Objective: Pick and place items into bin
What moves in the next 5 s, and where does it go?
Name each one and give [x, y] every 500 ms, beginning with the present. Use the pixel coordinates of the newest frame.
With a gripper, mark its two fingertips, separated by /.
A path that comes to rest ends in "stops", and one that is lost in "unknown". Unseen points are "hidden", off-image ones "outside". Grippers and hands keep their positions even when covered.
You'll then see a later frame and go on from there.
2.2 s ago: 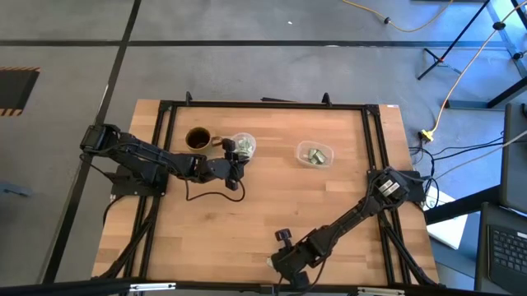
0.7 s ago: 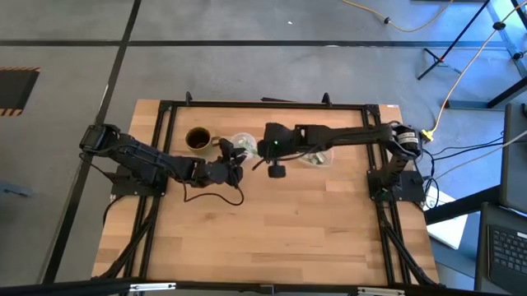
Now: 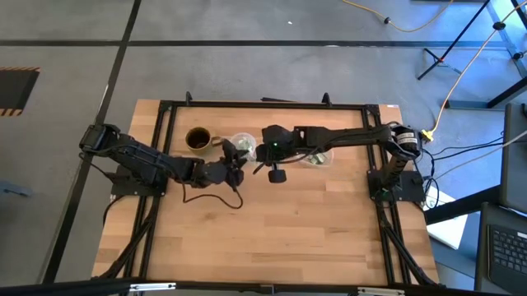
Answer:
robot's left gripper: [248, 150]/[248, 156] [252, 158]/[251, 163] [252, 160]/[251, 161] [251, 159]/[251, 159] [239, 140]/[239, 141] [239, 144]/[239, 145] [236, 137]/[237, 142] [227, 147]/[228, 152] [212, 143]/[213, 148] [202, 138]/[203, 143] [196, 143]/[196, 147]
robot's right gripper: [257, 161]/[257, 161] [257, 165]/[257, 165] [257, 165]/[257, 165] [265, 157]/[265, 152] [285, 165]/[285, 157] [285, 170]/[285, 162] [289, 172]/[290, 164] [296, 168]/[297, 159] [318, 158]/[319, 149] [322, 158]/[324, 149] [331, 159]/[331, 151]

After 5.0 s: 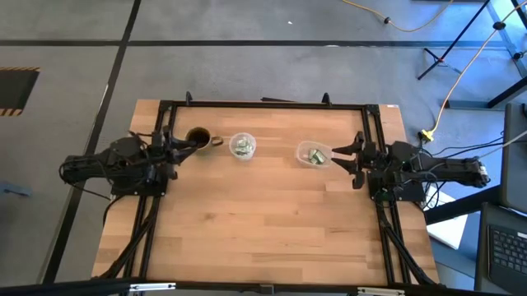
robot's left gripper: [196, 143]/[196, 147] [203, 146]/[204, 150] [206, 148]/[206, 152] [207, 148]/[208, 152] [207, 148]/[208, 152] [206, 147]/[208, 151] [201, 136]/[203, 140] stops
robot's right gripper: [331, 159]/[331, 151] [331, 161]/[331, 153] [331, 161]/[331, 153] [331, 162]/[331, 153] [330, 162]/[331, 154] [329, 154]/[331, 146] [334, 142]/[339, 136] stops

